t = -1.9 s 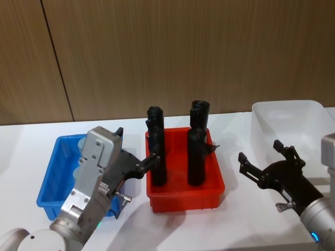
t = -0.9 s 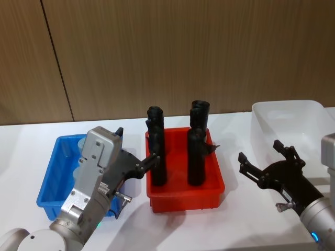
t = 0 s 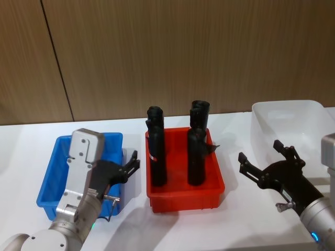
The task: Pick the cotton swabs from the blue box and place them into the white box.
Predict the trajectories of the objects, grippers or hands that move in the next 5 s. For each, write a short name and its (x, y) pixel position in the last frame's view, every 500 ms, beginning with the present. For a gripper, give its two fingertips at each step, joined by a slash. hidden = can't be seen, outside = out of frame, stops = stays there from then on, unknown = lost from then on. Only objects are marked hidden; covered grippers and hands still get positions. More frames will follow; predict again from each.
cotton swab jar with blue lid: hidden (86, 182) (86, 182) (86, 182) (86, 182) (86, 182) (86, 182) (88, 182) (88, 180) (91, 154) (116, 132)
robot's left gripper: (100, 149)/(134, 157) (81, 159)/(114, 163) (70, 166)/(102, 167) (65, 168)/(97, 168) (63, 170)/(95, 170) (65, 171)/(96, 172) (69, 171)/(100, 172) (77, 172)/(101, 173) (78, 170)/(98, 170) (82, 143)/(103, 146) (103, 115)/(125, 120)

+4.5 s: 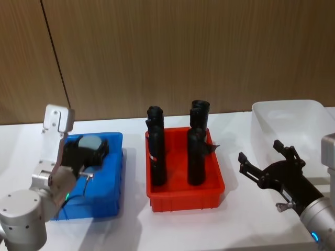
cotton swab jar with blue lid: (91, 154) (116, 132) (144, 116) (178, 108) (201, 103) (208, 101) (211, 100) stops
robot's left gripper: (82, 143)/(103, 146) (103, 115)/(125, 120) (134, 101)/(155, 108) (173, 91)/(192, 100) (195, 85)/(214, 95) (202, 83)/(221, 93) (205, 82)/(224, 92) stops
robot's right gripper: (241, 154)/(274, 142) (241, 154)/(274, 142) (241, 154)/(274, 142) (241, 154)/(274, 142) (241, 154)/(274, 142) (236, 152)/(269, 139) (222, 147)/(254, 129) (212, 137)/(243, 118) (204, 129)/(235, 109) (198, 124)/(228, 105) (196, 118)/(225, 101)

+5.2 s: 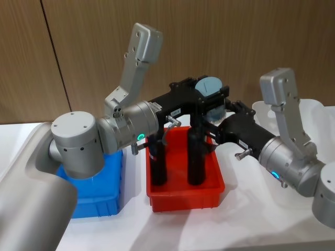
cotton swab jar with blue lid: (211, 100) (209, 100) (208, 100) (210, 101) (228, 110) (262, 112) (294, 115) (316, 180) (316, 180) hidden hidden
robot's left gripper: (205, 82)/(224, 92) (205, 82)/(224, 92) (201, 80)/(229, 95) (201, 80)/(229, 95) (201, 80)/(229, 95) (201, 80)/(229, 95) (201, 80)/(229, 95) (201, 80)/(229, 95) (201, 80)/(229, 95) (185, 90)/(214, 106) (157, 109)/(187, 125)
robot's right gripper: (197, 116)/(222, 100) (198, 112)/(217, 100) (196, 110)/(215, 98) (197, 113)/(216, 101) (215, 122)/(234, 112) (252, 120)/(272, 112) (282, 124)/(302, 119) (289, 135)/(319, 129) (292, 135)/(323, 129) (284, 138)/(315, 131) (268, 143)/(299, 134)

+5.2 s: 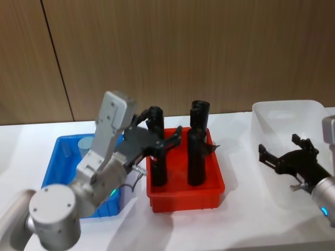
robot's left gripper: (145, 117)/(177, 133) (124, 131)/(158, 147) (121, 133)/(155, 149) stops
robot's right gripper: (260, 146)/(292, 136) (244, 153)/(278, 141) (241, 155)/(274, 142) (240, 154)/(274, 142) (231, 154)/(261, 141) (218, 148)/(243, 134) (211, 142)/(233, 128) (203, 143)/(223, 128) (196, 144)/(215, 129) (189, 144)/(207, 128) (184, 141)/(201, 125)

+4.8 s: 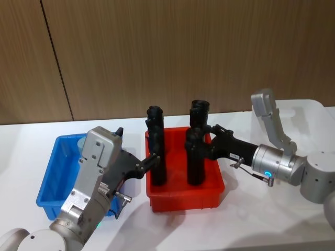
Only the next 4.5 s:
black garbage bag roll: (197, 156) (197, 156) (196, 156) (194, 157) (197, 138) (213, 108) (246, 90) (285, 85) (315, 108) (325, 145)
robot's right gripper: (185, 143)/(203, 126) (181, 140)/(199, 124) (180, 142)/(196, 126) (183, 139)/(193, 129) (187, 121)/(197, 112) (205, 88)/(217, 79) (238, 65)/(253, 57) (275, 58)/(292, 52) (316, 71)/(334, 68) (328, 90)/outside

